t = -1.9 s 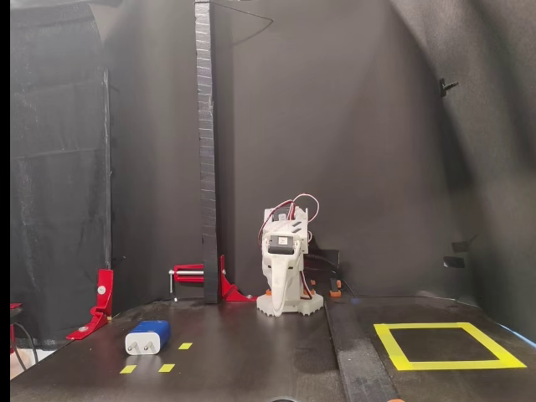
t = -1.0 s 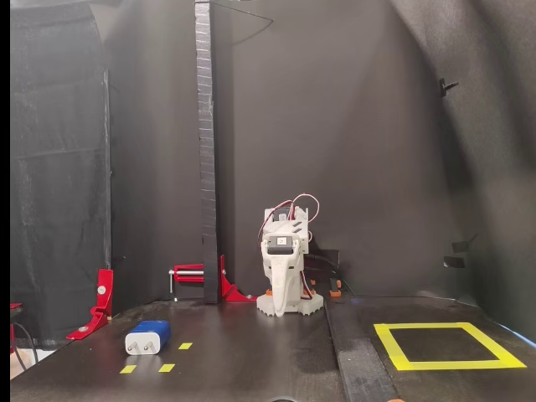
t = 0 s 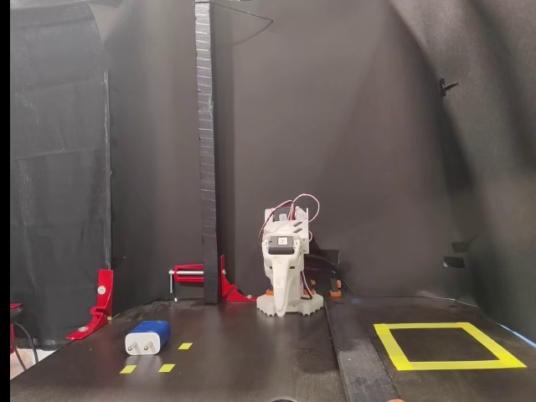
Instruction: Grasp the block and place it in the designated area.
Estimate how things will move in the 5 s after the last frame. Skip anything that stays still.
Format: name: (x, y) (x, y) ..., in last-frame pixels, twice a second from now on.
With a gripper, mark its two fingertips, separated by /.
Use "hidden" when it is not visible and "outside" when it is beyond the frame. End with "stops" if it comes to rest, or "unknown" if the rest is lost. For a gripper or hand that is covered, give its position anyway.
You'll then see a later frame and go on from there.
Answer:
gripper: (281, 317)/(281, 317) (278, 286)/(278, 286) (276, 245)/(276, 245) (274, 231)/(274, 231) (223, 237)/(223, 237) (165, 240)/(165, 240) (149, 236)/(149, 236) (140, 238)/(140, 238) (113, 237)/(113, 237) (127, 266)/(127, 266) (147, 279)/(147, 279)

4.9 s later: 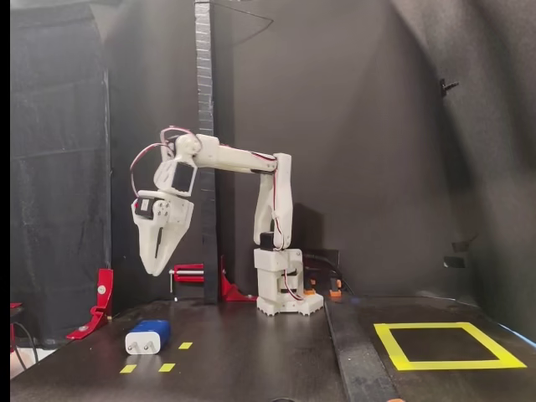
gripper: (148, 278)/(148, 278) (146, 284)/(146, 284) (142, 286)/(142, 286) (135, 289)/(135, 289) (139, 293)/(139, 293) (134, 294)/(145, 295) (125, 291)/(171, 298) (123, 307)/(170, 311) (118, 333)/(167, 335) (122, 341)/(180, 341) (125, 350)/(182, 348)

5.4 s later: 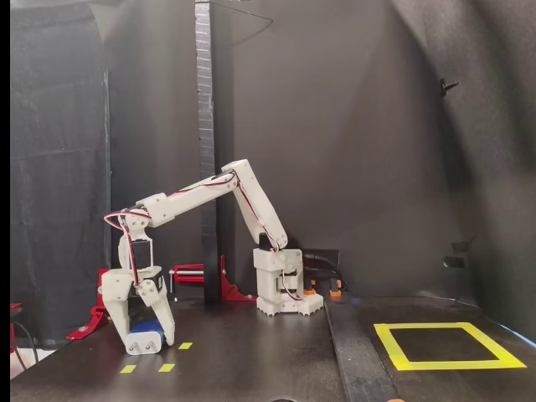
blue and white charger block: (147, 338) (147, 338) (145, 333) (139, 305) (141, 284) (153, 281) (176, 288) (225, 294) (299, 290) (355, 282) (396, 276)
gripper: (125, 355)/(160, 353) (126, 355)/(159, 353) (122, 347)/(155, 346) (118, 321)/(150, 321) (123, 293)/(155, 295) (124, 292)/(155, 294) (145, 302)/(179, 305) (201, 311)/(238, 312) (280, 305)/(318, 305) (349, 298)/(388, 297) (384, 290)/(420, 289)

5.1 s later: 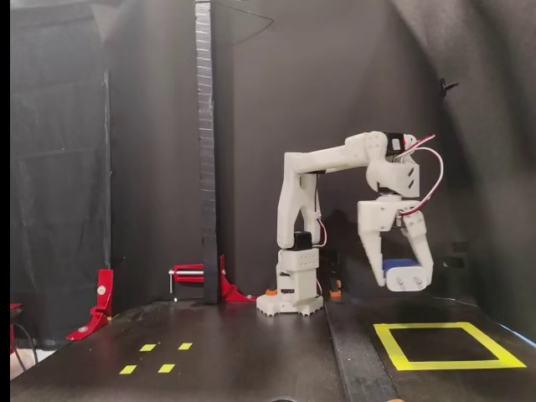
blue and white charger block: (404, 275) (412, 280) (419, 292) (423, 328) (429, 332) stops
gripper: (387, 289)/(422, 289) (395, 286)/(429, 286) (401, 308)/(436, 308) (404, 339)/(438, 343) (405, 350)/(438, 354) (403, 347)/(442, 351) (402, 343)/(460, 350) (403, 329)/(462, 335) (398, 290)/(456, 289) (396, 291)/(447, 291) (397, 291)/(398, 291)

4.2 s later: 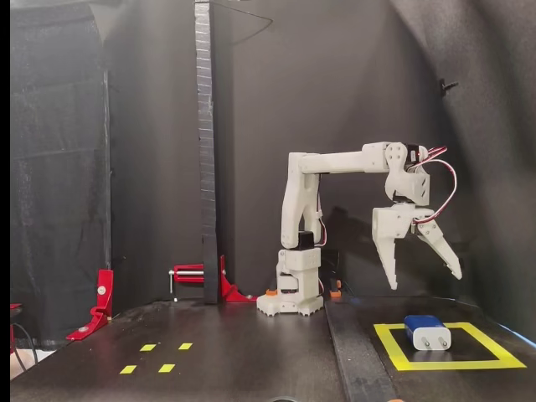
gripper: (397, 289)/(456, 289) (396, 293)/(423, 293) (399, 292)/(399, 292) (408, 294)/(408, 294) (401, 293)/(401, 293) (363, 305)/(363, 305) (280, 294)/(280, 294) (274, 266)/(274, 266) (265, 217)/(265, 217) (265, 223)/(265, 223) (267, 262)/(267, 262)

